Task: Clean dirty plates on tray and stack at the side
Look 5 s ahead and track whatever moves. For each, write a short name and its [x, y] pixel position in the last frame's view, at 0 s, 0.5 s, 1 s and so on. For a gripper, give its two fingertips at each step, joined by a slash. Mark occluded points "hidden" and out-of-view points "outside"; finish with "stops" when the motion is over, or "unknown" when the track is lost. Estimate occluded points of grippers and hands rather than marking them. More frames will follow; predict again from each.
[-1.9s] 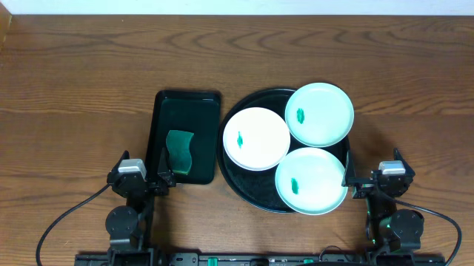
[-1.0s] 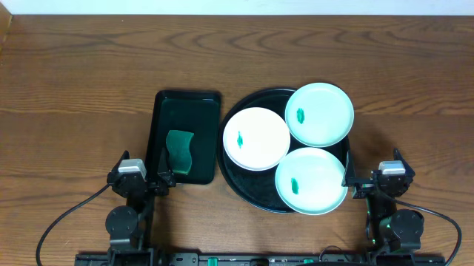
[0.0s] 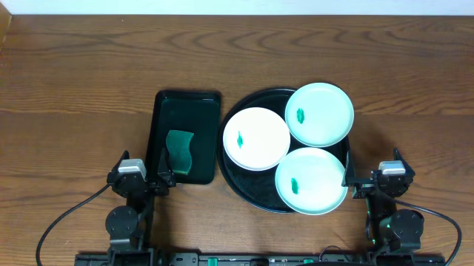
robot's left gripper: [128, 153]/[163, 150] [128, 153]/[163, 150] [128, 153]/[163, 150] [128, 153]/[163, 150] [128, 153]/[163, 150] [128, 153]/[163, 150] [141, 151]/[175, 154] [116, 149]/[161, 156] [97, 154]/[149, 164] [99, 154]/[150, 163] [105, 155]/[154, 163]

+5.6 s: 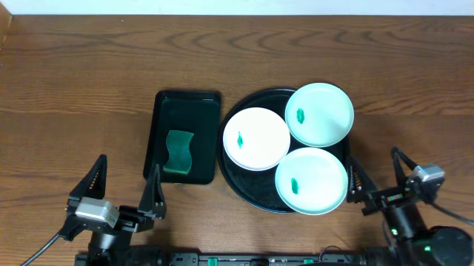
robot's left gripper: [105, 155]/[154, 164] [105, 155]/[153, 163] [114, 149]/[158, 155] [131, 116]/[171, 118] [140, 104]/[176, 100] [138, 111]/[175, 106] [154, 126]/[167, 124] [152, 130]/[160, 128] [159, 134]/[167, 132] [157, 133]/[170, 129] [158, 129]/[170, 125]
robot's right gripper: [351, 157]/[391, 149] [363, 137]/[410, 138] [381, 122]/[381, 122] [362, 106]/[366, 107] [334, 113]/[348, 114] [297, 126]/[318, 126] [295, 129]/[311, 129] [298, 128]/[308, 128] [285, 130]/[308, 129] [289, 131]/[297, 130] [289, 135]/[293, 135]

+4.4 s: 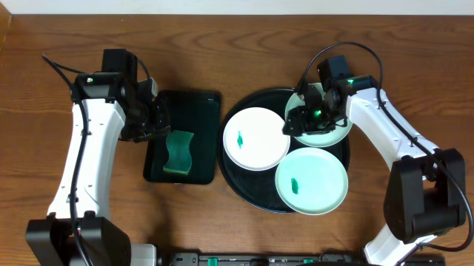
robot's right gripper: [286, 131]/[298, 130] [290, 133]/[294, 133] [289, 138]/[294, 138] [288, 139]/[293, 139] [287, 141]/[292, 141] [288, 141]/[292, 141] [288, 140]/[291, 140] [288, 139]/[290, 139] stops

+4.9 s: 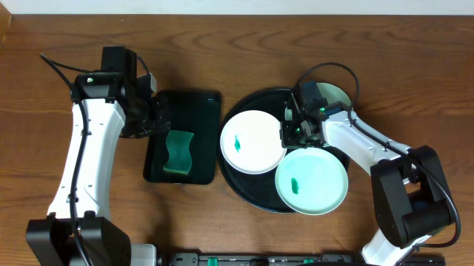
green sponge: [179, 152] [179, 152] [179, 152] [179, 152] [179, 152] [179, 152] [179, 152] [179, 152] [179, 152] [179, 149] [177, 141]
robot's left gripper: [158, 128]/[169, 124] [158, 128]/[169, 124] [158, 127]/[169, 124] [159, 136]/[168, 134] [170, 144]/[184, 142] [168, 144]/[183, 142] [168, 149]/[183, 148] [169, 150]/[184, 148] [175, 151]/[182, 150] [178, 149]/[179, 149] [169, 128]/[171, 127]

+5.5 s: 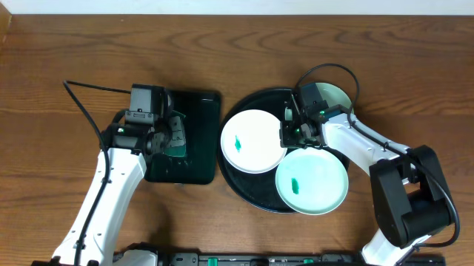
green sponge: [174, 134] [175, 135] [175, 136] [176, 136] [176, 135] [176, 134] [176, 134] [181, 130] [184, 127] [182, 126] [182, 119]
robot's left gripper: [170, 130]/[172, 130] [171, 133]/[173, 133] [171, 133]/[173, 133] [171, 133]/[173, 133] [171, 133]/[173, 132] [171, 132]/[173, 132] [173, 129]/[175, 128] [175, 120]/[176, 120] [180, 121]/[182, 121] [180, 121]/[182, 121] [177, 105]/[179, 105]

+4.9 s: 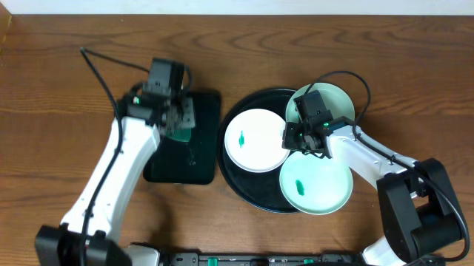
green sponge: [180, 120] [192, 115] [232, 123] [237, 132] [238, 130] [240, 132] [241, 130] [239, 134] stops
robot's left gripper: [176, 112]/[178, 111] [193, 110]/[195, 109] [230, 118]/[232, 118] [235, 127]/[237, 126] [236, 124]/[238, 124] [238, 126]/[239, 126] [239, 124]/[240, 124] [237, 130]/[238, 129] [234, 131]/[236, 131] [236, 132]/[238, 132] [245, 132]/[246, 132]

